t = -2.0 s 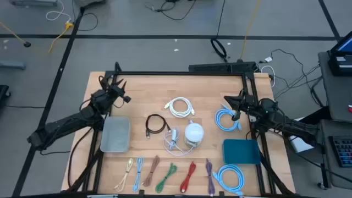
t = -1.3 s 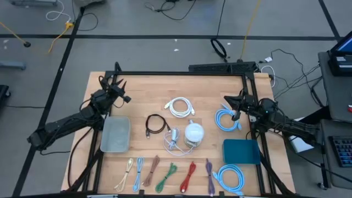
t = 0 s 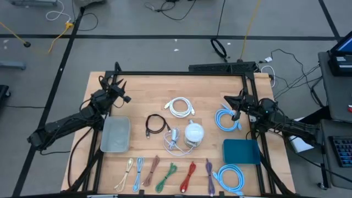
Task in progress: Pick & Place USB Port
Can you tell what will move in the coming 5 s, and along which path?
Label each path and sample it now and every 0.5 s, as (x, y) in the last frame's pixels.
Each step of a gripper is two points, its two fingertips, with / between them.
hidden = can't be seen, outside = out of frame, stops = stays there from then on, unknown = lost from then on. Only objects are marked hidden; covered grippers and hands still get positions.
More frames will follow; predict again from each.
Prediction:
robot's left gripper: (124, 79)/(126, 81) (124, 79)/(127, 81) (124, 79)/(127, 81) (126, 79)/(129, 81) (131, 97)/(131, 101) (136, 104)/(135, 107) (144, 105)/(143, 108) (146, 104)/(146, 108) stops
robot's right gripper: (223, 98)/(223, 97) (223, 98)/(223, 97) (227, 94)/(227, 94) (234, 91)/(234, 91) (235, 91)/(235, 91) (234, 91)/(234, 91) (211, 95)/(212, 89) (223, 101)/(229, 96) (230, 116)/(235, 111) (235, 118)/(241, 113) (235, 119)/(239, 117)

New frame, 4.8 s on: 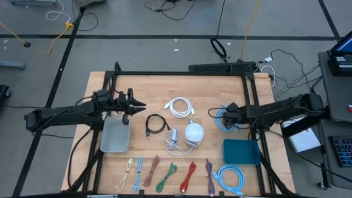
blue coiled cable: (227, 119) (216, 110) (205, 100) (196, 103) (186, 110) (177, 115) (175, 114) (175, 113) (169, 103) (143, 101) (130, 112)
round white device with cord: (193, 134) (193, 134) (193, 134) (194, 135) (194, 135) (195, 142) stops
robot's left gripper: (146, 105)/(146, 108) (146, 106)/(146, 110) (148, 104)/(148, 107) (151, 83)/(152, 86) (166, 86)/(166, 90) (167, 91)/(166, 95) (166, 97)/(165, 101) (171, 108)/(170, 111) (166, 103)/(166, 104) (132, 98)/(133, 99) (125, 111)/(126, 112)
robot's right gripper: (235, 118)/(240, 114) (233, 116)/(234, 115) (211, 91)/(212, 90) (199, 92)/(200, 91) (191, 100)/(191, 99) (180, 106)/(180, 105) (175, 102)/(175, 101) (173, 102)/(173, 101) (170, 100)/(171, 96) (174, 91)/(179, 86) (177, 94)/(183, 89)

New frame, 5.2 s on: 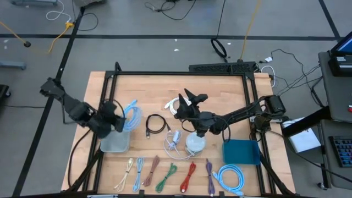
blue coiled cable: (131, 117) (124, 135) (125, 133) (126, 132) (128, 125) (126, 96) (129, 128) (139, 137) (150, 137) (157, 133) (159, 130)
robot's left gripper: (125, 119)/(126, 119) (117, 136)/(119, 136) (123, 136)/(124, 137) (122, 131)/(124, 132) (120, 128)/(122, 128) (119, 94)/(120, 95) (120, 133)/(120, 135) (134, 136)/(133, 137) (145, 135)/(144, 137) (151, 126)/(150, 128) (157, 126)/(156, 128)
robot's right gripper: (180, 93)/(185, 89) (180, 94)/(186, 89) (181, 95)/(186, 90) (181, 95)/(186, 90) (182, 94)/(187, 90) (181, 95)/(186, 91) (168, 118)/(169, 111) (170, 134)/(167, 126) (167, 134)/(165, 125) (164, 137)/(162, 128) (163, 135)/(162, 128)

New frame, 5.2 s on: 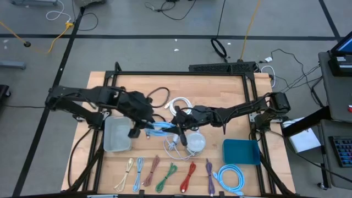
blue coiled cable: (159, 129) (160, 117) (164, 117) (166, 115) (166, 113) (166, 115) (150, 118) (128, 131) (119, 135) (113, 136) (110, 134)
robot's left gripper: (156, 124)/(154, 129) (128, 105)/(129, 112) (133, 116)/(134, 119) (148, 108)/(146, 120) (165, 110)/(161, 122) (160, 117)/(159, 118) (146, 117)/(146, 118) (126, 134)/(127, 134) (111, 128)/(112, 128) (111, 135)/(112, 136) (107, 135)/(109, 135)
robot's right gripper: (162, 129)/(162, 127) (164, 116)/(164, 114) (168, 121)/(168, 119) (172, 119)/(172, 117) (171, 118)/(171, 116) (170, 121)/(170, 114) (177, 138)/(178, 124) (177, 135)/(178, 123) stops

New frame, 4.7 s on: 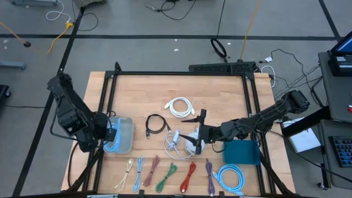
blue coiled cable: (112, 136) (108, 132) (108, 132) (109, 133) (112, 134) (120, 135) stops
robot's left gripper: (110, 136)/(111, 137) (107, 133)/(108, 133) (107, 133)/(108, 133) (106, 133)/(109, 134) (106, 133)/(110, 133) (109, 127)/(112, 128) (131, 127)/(132, 131) (153, 114)/(156, 118) (160, 109)/(161, 114) (153, 112)/(154, 117) (153, 112)/(154, 117)
robot's right gripper: (178, 134)/(180, 121) (178, 134)/(180, 121) (178, 134)/(180, 121) (178, 134)/(180, 121) (178, 133)/(180, 121) (178, 132)/(180, 120) (178, 133)/(180, 120) (183, 130)/(186, 118) (186, 127)/(190, 116) stops

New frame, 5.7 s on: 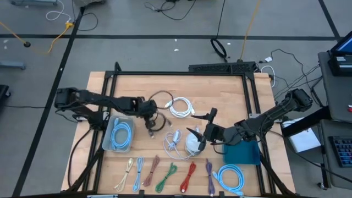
black coiled USB cable: (157, 123) (144, 120) (128, 134) (121, 138) (118, 137) (116, 136) stops
robot's left gripper: (152, 113)/(152, 113) (127, 116)/(128, 116) (115, 132)/(116, 132) (109, 135)/(109, 135) (105, 134)/(106, 135) (103, 133)/(109, 134) (104, 133)/(110, 134) (137, 139)/(139, 144) (145, 169)/(148, 174) (144, 166)/(148, 171) (149, 167)/(152, 172)
robot's right gripper: (186, 127)/(191, 116) (187, 128)/(191, 117) (187, 128)/(191, 117) (187, 128)/(191, 117) (186, 132)/(188, 121) (186, 132)/(189, 120) (185, 131)/(188, 119) (185, 129)/(188, 118) (186, 130)/(189, 118) (188, 133)/(191, 121) (194, 137)/(196, 125)

